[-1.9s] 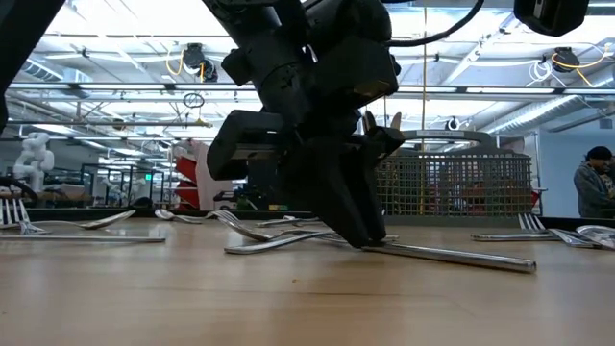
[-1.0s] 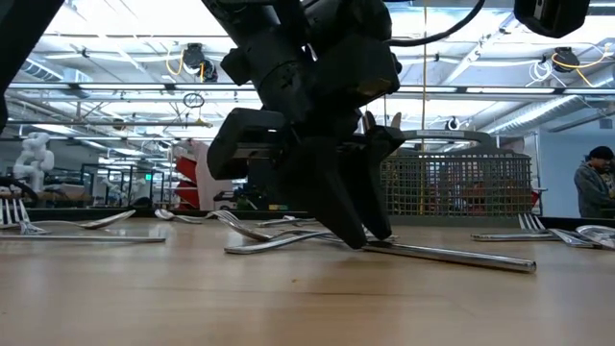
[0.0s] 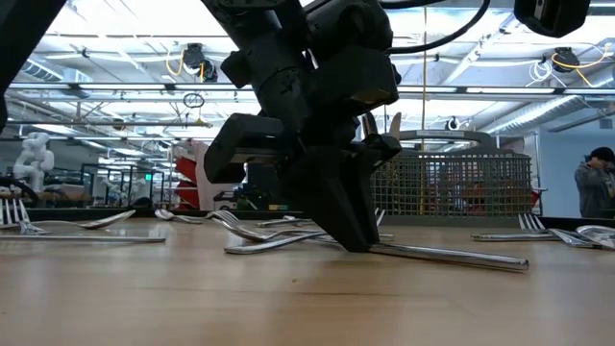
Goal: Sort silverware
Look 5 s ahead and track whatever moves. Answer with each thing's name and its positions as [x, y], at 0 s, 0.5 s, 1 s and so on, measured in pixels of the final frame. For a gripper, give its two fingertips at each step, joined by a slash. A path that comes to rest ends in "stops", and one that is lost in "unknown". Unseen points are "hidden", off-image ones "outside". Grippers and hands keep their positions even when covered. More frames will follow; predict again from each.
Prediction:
silver table knife: [406, 250] [406, 250] [406, 250] [405, 251] [405, 251] [405, 249] [400, 243] [395, 237] [379, 217] [371, 203] [381, 228]
silver fork: [306, 235] [306, 235] [306, 235] [306, 235] [306, 235] [306, 235] [306, 234] [306, 232] [295, 230] [272, 228] [262, 229]
silver fork: [298, 233] [298, 233] [298, 233] [298, 233] [298, 233] [298, 233] [298, 232] [298, 232] [289, 230] [271, 228] [266, 228]
robot's left gripper: [359, 276]/[346, 281] [358, 277]/[345, 282] [355, 279]/[346, 282] [361, 277]/[345, 283] [363, 277]/[347, 282] [362, 277]/[351, 281] [365, 270]/[354, 274] [372, 254]/[362, 257] [365, 224]/[355, 226] [377, 158]/[368, 157] [379, 125]/[370, 123]

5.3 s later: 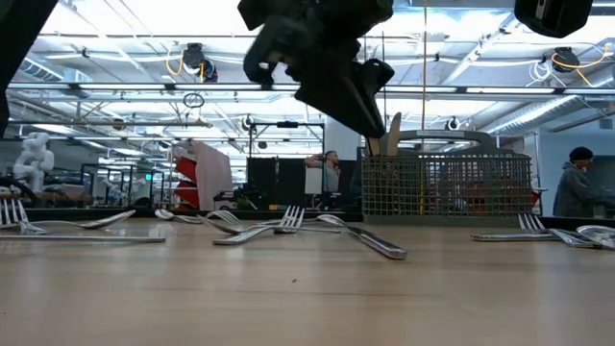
silver table knife: [373, 240] [373, 240] [373, 240] [372, 241] [370, 242] [368, 243] [370, 244] [370, 244] [371, 244] [378, 245] [385, 244]
robot's left gripper: [379, 136]/[371, 135] [374, 170]/[352, 179] [385, 210]/[350, 225] [371, 241]/[348, 251] [356, 251]/[340, 257] [330, 261]/[319, 264] [336, 260]/[319, 265] [331, 261]/[312, 265] [323, 263]/[313, 265] [342, 249]/[334, 251] [353, 236]/[346, 238]

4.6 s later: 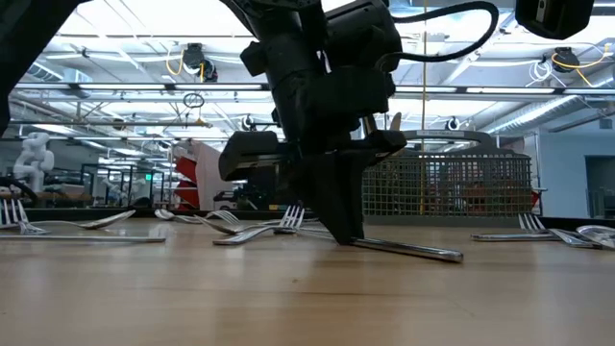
silver table knife: [380, 245] [385, 244] [385, 244] [385, 244] [385, 244] [383, 245] [383, 245] [383, 245] [380, 241] [379, 235] [379, 211]
robot's left gripper: [349, 243]/[341, 245] [351, 236]/[344, 238] [361, 216]/[347, 219] [366, 234]/[342, 239] [345, 254]/[324, 257] [335, 257]/[325, 259] [343, 256]/[334, 258] [346, 256]/[336, 257] [349, 240]/[340, 241] [350, 233]/[341, 234] [352, 214]/[343, 214]

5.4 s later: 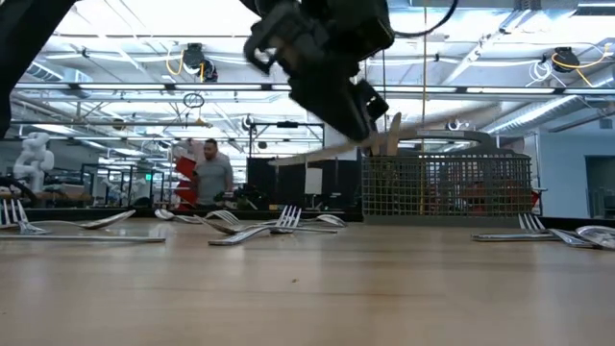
silver table knife: [380, 137] [347, 52] [370, 13] [392, 11] [414, 9] [430, 29] [433, 24] [430, 16] [408, 6] [399, 14] [390, 22]
robot's left gripper: [363, 144]/[357, 139] [363, 33]/[357, 20] outside [431, 16]/[430, 5] [439, 6]/outside [448, 27]/[448, 15] [451, 21]/[451, 9] [448, 12]/outside outside outside outside
robot's right gripper: outside outside outside outside outside outside outside/[466, 4] outside/[464, 8] outside/[470, 7] outside/[481, 1] outside

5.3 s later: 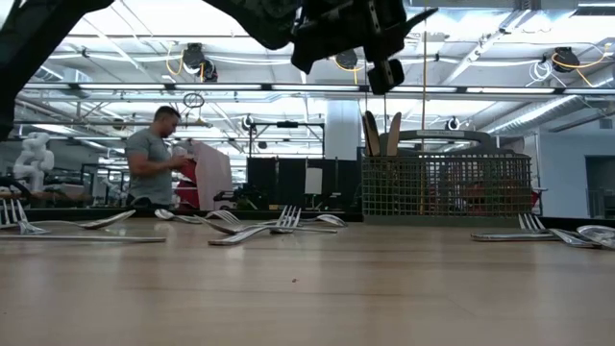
silver table knife: [384, 27] hidden hidden hidden hidden hidden hidden hidden hidden [386, 59] [381, 104]
robot's left gripper: [435, 4]/outside outside outside outside outside outside outside outside outside [389, 78]/[390, 77] [381, 112]/[383, 111]
robot's right gripper: outside outside outside outside outside outside outside outside outside/[447, 10] outside/[459, 22] outside/[459, 31]

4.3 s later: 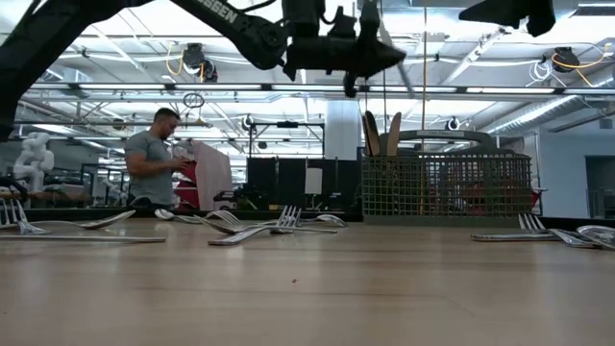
silver table knife: [388, 41] [383, 86] [379, 131] [375, 160] stops
robot's left gripper: [404, 56]/[405, 54] [378, 93]/[379, 92] [384, 127]/[386, 126] [379, 130]/[389, 124] [363, 87]/[372, 81] [300, 112]/[309, 108] [290, 163]/[300, 160] [295, 189]/[306, 186] [291, 214]/[303, 212] [290, 220]/[302, 218] [290, 225]/[302, 224]
robot's right gripper: outside/[460, 15] outside/[459, 30] outside/[459, 31] outside/[457, 31] outside/[457, 30] [442, 4]/[457, 34] [436, 2]/[449, 36] [436, 4]/[448, 41] stops

